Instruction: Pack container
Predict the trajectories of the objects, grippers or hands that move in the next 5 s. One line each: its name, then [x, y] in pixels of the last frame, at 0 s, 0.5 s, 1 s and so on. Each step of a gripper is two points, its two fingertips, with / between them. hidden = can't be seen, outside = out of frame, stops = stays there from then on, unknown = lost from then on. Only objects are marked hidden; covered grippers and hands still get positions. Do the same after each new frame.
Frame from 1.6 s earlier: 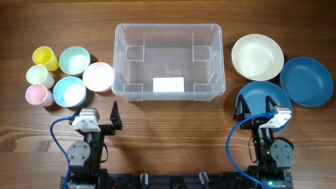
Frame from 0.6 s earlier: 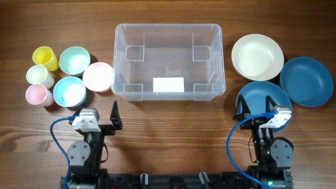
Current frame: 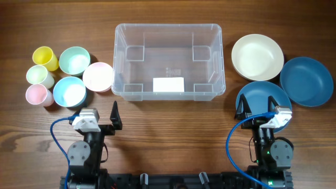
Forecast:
robot's left gripper: [87, 102]/[114, 102] [87, 102]/[114, 102] [87, 102]/[115, 102] [87, 102]/[114, 102] [87, 102]/[115, 102] [87, 102]/[115, 102] [86, 102]/[114, 102] [71, 72]/[103, 66] [76, 50]/[108, 46] [61, 70]/[87, 50] [50, 82]/[74, 59]
robot's right gripper: [243, 95]/[269, 97] [252, 92]/[278, 95] [250, 84]/[276, 93] [248, 87]/[274, 98] [259, 98]/[281, 116] [259, 95]/[282, 112] [258, 95]/[281, 112] [254, 98]/[277, 114] [251, 98]/[274, 113] [255, 72]/[276, 88] [256, 66]/[277, 82]

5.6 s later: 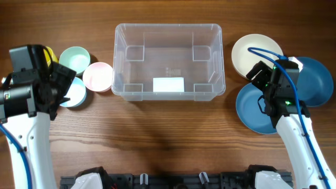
light blue bowl: [70, 92] [70, 92] [70, 92] [70, 92] [70, 92] [70, 93] [72, 94] [66, 69] [94, 58] [122, 47] [144, 40]
robot's left gripper: [52, 104]/[66, 75] [48, 126]/[48, 99] [61, 117]/[64, 95] [68, 113]/[71, 99] [69, 108]/[69, 103] [69, 107]/[69, 106] [70, 109]/[70, 109] [60, 85]/[60, 85] [109, 48]/[109, 48] [132, 33]/[132, 33] [128, 44]/[128, 44]

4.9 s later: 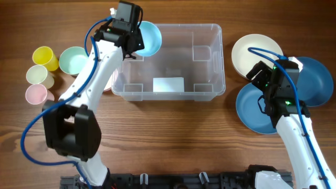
light blue bowl: [144, 39] [143, 45] [144, 54] [144, 54] [144, 54] [144, 54] [144, 54] [143, 54] stops
robot's left gripper: [129, 43]/[129, 43] [129, 48]/[129, 48] [124, 47]/[136, 44] [123, 51]/[132, 49] [139, 70]/[139, 70] [137, 79]/[137, 79] [137, 80]/[137, 80] [139, 88]/[139, 88] [140, 84]/[140, 84] [79, 67]/[89, 58] [80, 77]/[88, 67]

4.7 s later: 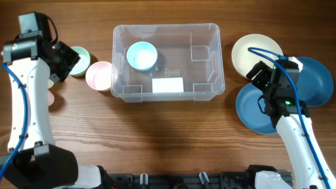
pink bowl: [101, 76] [101, 76] [101, 76] [101, 76] [101, 77] [98, 77] [100, 70] [109, 51] [135, 51] [144, 51] [142, 50]
robot's left gripper: [69, 71]/[77, 61] [85, 81]/[92, 72] [93, 91]/[99, 83] [95, 93]/[100, 85] [97, 95]/[99, 91] [98, 94]/[98, 94] [76, 84]/[76, 84] [88, 59]/[88, 59] [130, 57]/[130, 57] [130, 51]/[130, 51] [127, 54]/[127, 54]

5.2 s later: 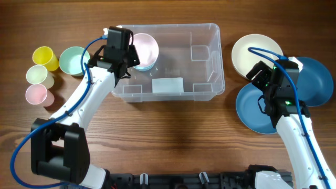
mint green bowl: [75, 61] [75, 61] [75, 61] [75, 61] [75, 61] [75, 61] [75, 62] [80, 63] [85, 53] [93, 39] [122, 41]
robot's left gripper: [126, 54]/[128, 54] [122, 53]/[132, 51] [88, 53]/[97, 45] [64, 76]/[70, 61] [74, 81]/[77, 69] [74, 79]/[76, 71] [76, 80]/[77, 74] [79, 77]/[79, 77] [85, 75]/[85, 75] [90, 34]/[90, 34] [138, 42]/[138, 42]

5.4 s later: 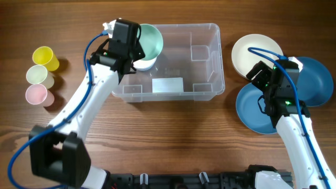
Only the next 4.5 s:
mint green bowl: [145, 42] [142, 54] stops
robot's left gripper: [130, 49]/[130, 49] [125, 57]/[135, 52] [111, 45]/[122, 38] [40, 95]/[50, 81] [24, 98]/[40, 80] [36, 98]/[51, 85] [38, 95]/[53, 83] [41, 96]/[55, 86] stops

